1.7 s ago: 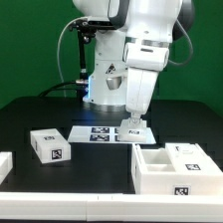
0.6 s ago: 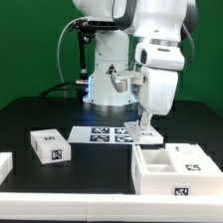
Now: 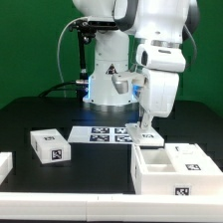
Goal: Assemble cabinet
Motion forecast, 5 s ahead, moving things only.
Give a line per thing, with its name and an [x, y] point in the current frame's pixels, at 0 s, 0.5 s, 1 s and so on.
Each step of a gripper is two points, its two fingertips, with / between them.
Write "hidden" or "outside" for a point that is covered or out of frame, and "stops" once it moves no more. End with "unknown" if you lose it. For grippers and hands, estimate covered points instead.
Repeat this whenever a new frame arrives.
white cabinet door with handle: [144, 134] [143, 132] [141, 133] [142, 136] [141, 137] [140, 138] [139, 139] [139, 143] [142, 147] [143, 151] [151, 158]
white cabinet body: [176, 171] [176, 171] [176, 171] [176, 171] [175, 170] [174, 170] [173, 170] [172, 170] [169, 169] stops
gripper: [144, 128]/[144, 127] [144, 129]/[143, 128] [141, 127]/[140, 126] [142, 131]/[142, 130] [142, 130]/[141, 129] [138, 132]/[138, 131] [140, 132]/[139, 131] [138, 135]/[138, 134] [142, 141]/[141, 139] [141, 143]/[140, 141] [151, 154]/[150, 152]

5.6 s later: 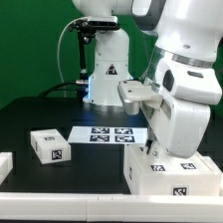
gripper: [152, 155]/[151, 153] [155, 142]/[149, 132] [155, 139]/[144, 121] [141, 132]/[157, 124] [132, 131]/[167, 130] [130, 133]/[174, 134] [125, 131]/[168, 131] [127, 138]/[169, 138] [127, 138]/[169, 138] [133, 143]/[175, 144] [131, 152]/[173, 152]

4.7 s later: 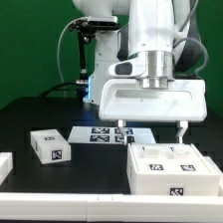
white cabinet door with handle: [152, 160] [153, 160] [153, 161] [154, 157] [155, 152] [156, 148] [158, 143] [159, 139] [158, 142] [156, 151] [150, 156]
white cabinet body: [170, 171] [171, 171] [171, 171] [172, 169] [173, 165] [173, 159] [174, 154] [174, 148] [172, 147] [169, 153] [166, 157]
gripper: [131, 145]/[174, 146] [132, 155]/[174, 156] [135, 159]/[176, 160] [145, 160]/[165, 160] [150, 153]/[161, 153] [166, 134]/[178, 134] [164, 117]/[177, 117] [164, 108]/[177, 108] [166, 102]/[180, 102] [162, 106]/[176, 106] [158, 110]/[172, 110]

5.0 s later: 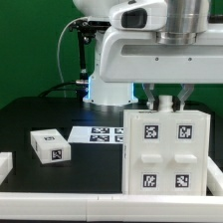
white cabinet door with handle: [150, 156] [151, 160] [151, 163] [151, 165] stops
white rectangular cabinet top block: [51, 146] [51, 146] [51, 146] [51, 146] [51, 146] [51, 146] [51, 146] [51, 146] [51, 146] [51, 146] [54, 140]
gripper: [158, 110]/[172, 110] [139, 105]/[185, 106] [103, 84]/[153, 83] [88, 92]/[137, 90] [65, 98]/[111, 97] [45, 108]/[89, 106] [40, 113]/[83, 110] [28, 129]/[69, 127] [27, 141]/[66, 139] [31, 147]/[68, 145] [38, 141]/[65, 140]

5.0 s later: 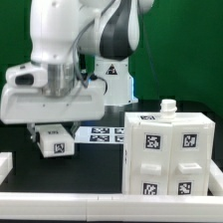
white rectangular cabinet top block: [54, 140] [58, 128] [72, 109] [91, 95] [117, 85] [143, 76] [157, 73] [163, 84] [172, 91] [177, 93] [177, 93]
gripper: [38, 141]/[65, 140] [42, 125]/[71, 123] [61, 100]/[92, 98] [67, 96]/[100, 95] [106, 69]/[141, 71] [120, 68]/[155, 71] [133, 70]/[169, 73] [151, 83]/[189, 86] [150, 89]/[188, 93] [156, 91]/[194, 94] [154, 92]/[192, 95]

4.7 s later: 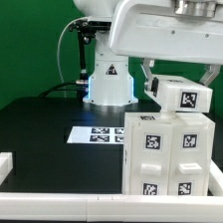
white cabinet door with handle: [151, 165] [151, 165] [151, 165] [151, 165] [148, 165] [148, 165] [148, 165] [148, 165] [150, 165] [153, 165] [159, 166]
white cabinet body: [168, 160] [168, 160] [168, 160] [167, 160] [164, 160] [164, 160] [164, 160] [164, 160] [166, 160] [170, 160] [177, 161]
white rectangular cabinet top block: [178, 93] [176, 94] [174, 95] [172, 96] [170, 102] [169, 103] [169, 103] [169, 103] [169, 103] [170, 103] [178, 105]
gripper: [156, 91]/[194, 94] [153, 92]/[191, 95] [156, 91]/[194, 94] [148, 95]/[186, 98] [148, 101]/[186, 104] [147, 101]/[185, 104] [140, 100]/[196, 101] [140, 102]/[195, 104] [148, 103]/[187, 104] [151, 102]/[189, 107] [157, 104]/[188, 110]

